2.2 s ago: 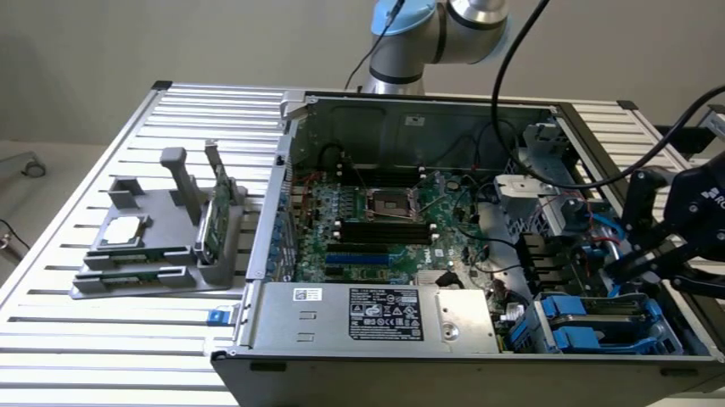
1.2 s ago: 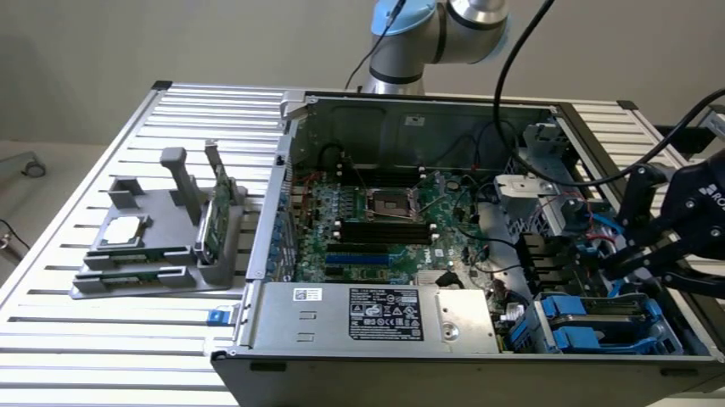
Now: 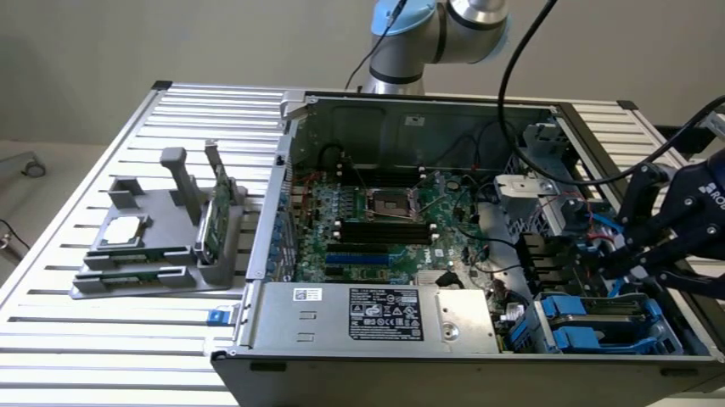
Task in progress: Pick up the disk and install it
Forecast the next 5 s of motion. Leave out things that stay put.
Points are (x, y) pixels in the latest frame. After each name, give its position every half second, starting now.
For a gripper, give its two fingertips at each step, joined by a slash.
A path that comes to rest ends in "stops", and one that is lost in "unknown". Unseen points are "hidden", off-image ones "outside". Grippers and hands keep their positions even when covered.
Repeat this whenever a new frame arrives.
gripper: (610, 273)/(606, 267) (612, 277)/(609, 271) (615, 282)/(611, 276) (617, 286)/(613, 280) (619, 290)/(615, 284) (620, 294)/(617, 288) stops

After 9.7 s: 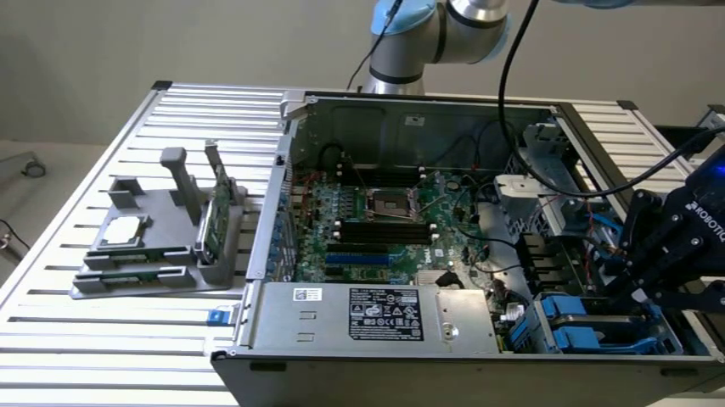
gripper: (616, 305)/(613, 299) (616, 304)/(613, 298) (616, 304)/(613, 298) (618, 308)/(611, 295) (625, 315)/(609, 285) (626, 317)/(609, 287) stops

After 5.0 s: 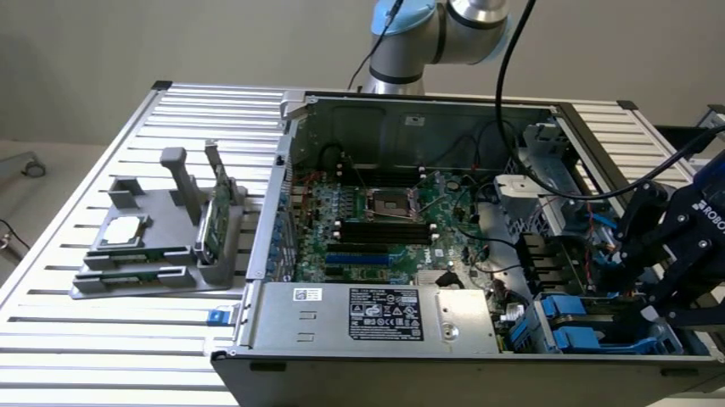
gripper: (624, 321)/(608, 289) (623, 320)/(607, 288) (630, 311)/(612, 280) (644, 297)/(625, 265) (651, 291)/(631, 259) (637, 291)/(618, 259) (621, 282)/(604, 251) (616, 269)/(599, 240) (620, 270)/(603, 241) (623, 274)/(606, 245) (623, 280)/(606, 251)

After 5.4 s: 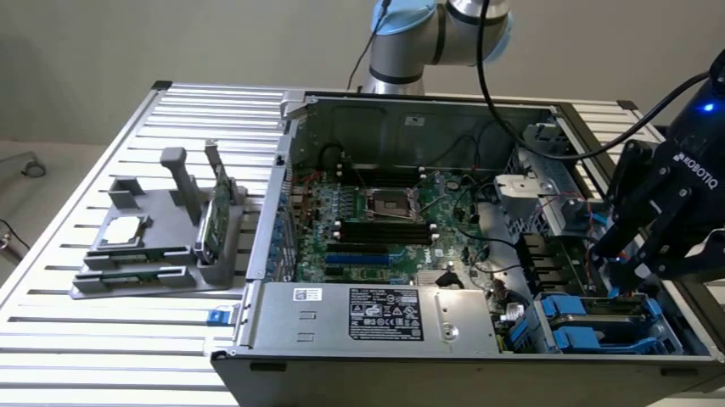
gripper: (622, 284)/(605, 255) (620, 287)/(604, 258) (619, 288)/(603, 261) (613, 282)/(607, 272) (611, 281)/(608, 276) (607, 285)/(604, 280) (603, 288)/(600, 283) stops

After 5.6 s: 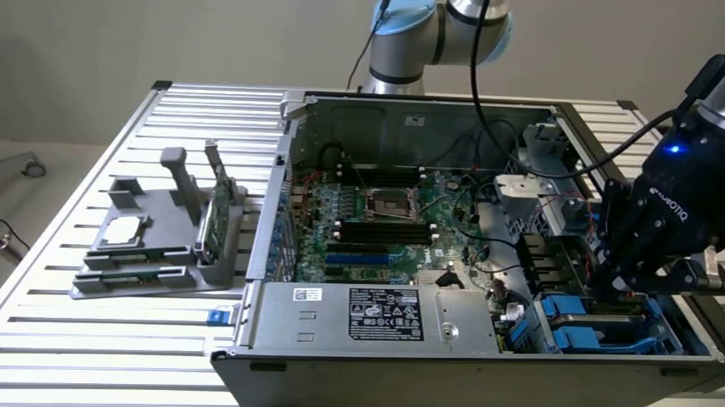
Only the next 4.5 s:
gripper: (602, 295)/(599, 289) (603, 297)/(600, 291) (604, 299)/(600, 293) (604, 301)/(601, 296) (603, 303)/(600, 297) (605, 309)/(597, 294) (613, 314)/(596, 283) (624, 318)/(596, 270) (626, 322)/(592, 264) (612, 323)/(580, 265)

